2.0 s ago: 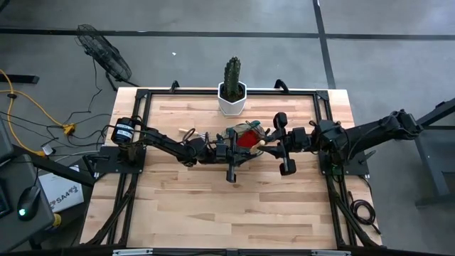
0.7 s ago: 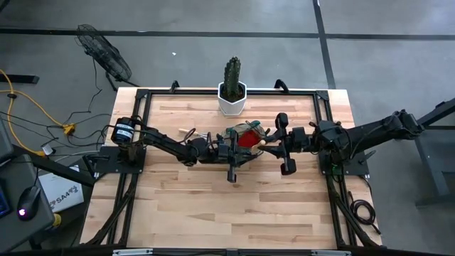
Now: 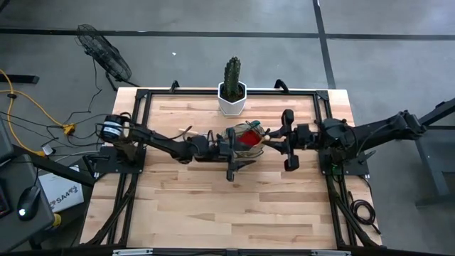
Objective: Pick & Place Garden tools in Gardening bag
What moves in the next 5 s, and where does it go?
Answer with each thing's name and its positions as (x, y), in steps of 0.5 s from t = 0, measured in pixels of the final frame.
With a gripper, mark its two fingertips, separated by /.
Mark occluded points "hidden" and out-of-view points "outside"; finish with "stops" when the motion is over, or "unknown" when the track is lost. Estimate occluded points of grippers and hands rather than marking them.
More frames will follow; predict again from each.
wooden-handled garden trowel: (259, 144) (264, 143) (267, 148) (262, 157) (257, 166) (256, 161) (255, 155) (254, 153) (253, 151) stops
robot's left gripper: (256, 149)/(256, 161) (249, 149)/(248, 161) (237, 152)/(236, 164) (208, 144)/(207, 156) (200, 142)/(200, 153) (200, 143)/(199, 155) stops
robot's right gripper: (262, 140)/(262, 137) (266, 139)/(266, 136) (269, 146)/(269, 143) (264, 158)/(264, 155) (256, 169)/(255, 166) (253, 162)/(252, 159) (253, 155)/(252, 152) (254, 152)/(253, 149) (253, 155)/(252, 152) (247, 152)/(246, 149) (247, 146)/(245, 138)

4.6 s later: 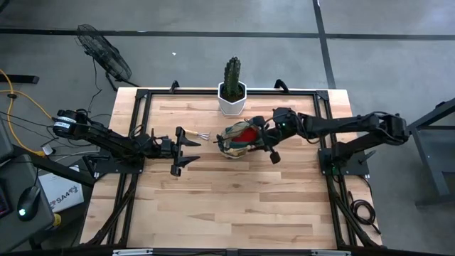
wooden-handled garden trowel: (251, 149) (256, 148) (260, 148) (259, 149) (241, 151) (234, 148) (237, 151) (241, 148) (249, 147) stops
robot's right gripper: (247, 150)/(246, 147) (247, 146)/(245, 137) (250, 140)/(249, 131) (253, 154)/(249, 146) (239, 151)/(239, 151) (232, 148)/(232, 148) (237, 151)/(237, 151) (242, 147)/(242, 147) (252, 141)/(252, 141) (246, 147)/(246, 147) (252, 145)/(252, 145)

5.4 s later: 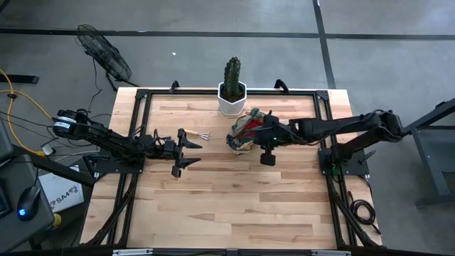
floral gardening bag: (247, 132) (247, 132) (247, 132) (247, 132) (247, 132) (247, 132) (247, 132) (246, 132) (246, 132) (244, 136) (241, 146)
wooden-handled garden trowel: (250, 144) (251, 144) (252, 144) (252, 144) (250, 144) (250, 144) (250, 144) (250, 144) (249, 144) (248, 148) (249, 158)
robot's right gripper: (254, 143)/(254, 143) (254, 139)/(254, 139) (253, 138)/(254, 131) (254, 136)/(255, 128) (253, 132)/(254, 125) (253, 128)/(253, 126) (255, 131)/(255, 123) (254, 128)/(254, 121) (252, 125)/(252, 124) (245, 138)/(245, 138) (247, 152)/(247, 152)

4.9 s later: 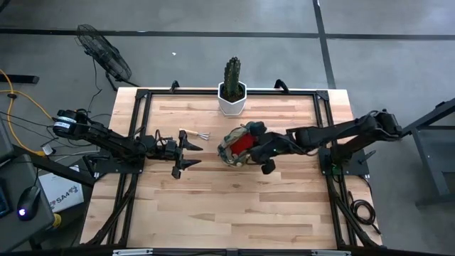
floral gardening bag: (240, 144) (248, 152) (256, 158) (260, 159) stops
wooden-handled garden trowel: (247, 157) (257, 162) (267, 165) (272, 166) stops
robot's left gripper: (203, 151)/(201, 161) (205, 147)/(204, 158) (217, 149)/(217, 160) (223, 149)/(223, 161) (224, 151)/(224, 162) (223, 147)/(224, 158) (232, 138)/(234, 148) (232, 128)/(233, 137) (232, 129)/(233, 138) (248, 129)/(248, 139) (258, 128)/(258, 138)
robot's right gripper: (246, 150)/(246, 150) (256, 153)/(256, 153) (269, 151)/(269, 151) (271, 153)/(271, 153) (269, 149)/(268, 146) (271, 154)/(270, 143) (283, 160)/(284, 151) (280, 177)/(280, 173) (265, 193)/(265, 193) (254, 196)/(254, 196) (258, 195)/(258, 195)

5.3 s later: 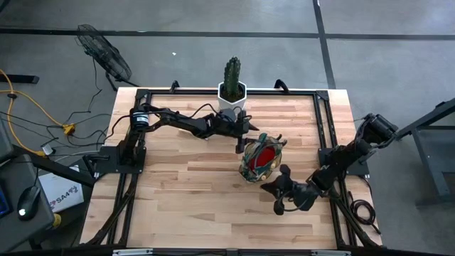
floral gardening bag: (261, 158) (262, 159) (262, 161) (262, 164) (264, 166) (267, 167) stops
wooden-handled garden trowel: (272, 166) (274, 167) (275, 168) (276, 168) (277, 169) (280, 169) stops
robot's left gripper: (258, 131)/(258, 140) (256, 138)/(254, 147) (252, 144)/(251, 152) (248, 156)/(246, 165) (251, 166)/(248, 174) (255, 170)/(252, 179) (252, 166)/(250, 175) (232, 152)/(231, 162) (211, 146)/(211, 155) (194, 137)/(195, 146) (188, 128)/(189, 137)
robot's right gripper: (260, 187)/(260, 187) (267, 181)/(267, 181) (277, 169)/(277, 169) (280, 157)/(280, 157) (277, 151)/(278, 151) (274, 141)/(274, 141) (280, 134)/(280, 134) (281, 138)/(281, 138) stops

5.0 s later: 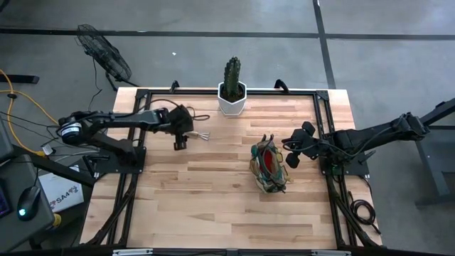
wooden-handled hand rake: (195, 133) (195, 133) (195, 133) (196, 133) (203, 133) (213, 134) (220, 134) (227, 135) (229, 136) stops
robot's left gripper: (188, 128)/(189, 137) (187, 128)/(187, 137) (186, 131)/(186, 138) (187, 135)/(187, 137) (196, 134)/(196, 136) (211, 133)/(210, 136) (214, 132)/(214, 135) (214, 137)/(215, 140) (217, 142)/(218, 145) stops
robot's right gripper: (282, 141)/(282, 141) (282, 141)/(282, 141) (284, 140)/(284, 140) (281, 137)/(281, 136) (275, 140)/(276, 138) (261, 150)/(262, 140) (247, 151)/(248, 141) (238, 144)/(238, 139) (237, 138)/(236, 133) (238, 133)/(237, 131) (238, 132)/(238, 131)

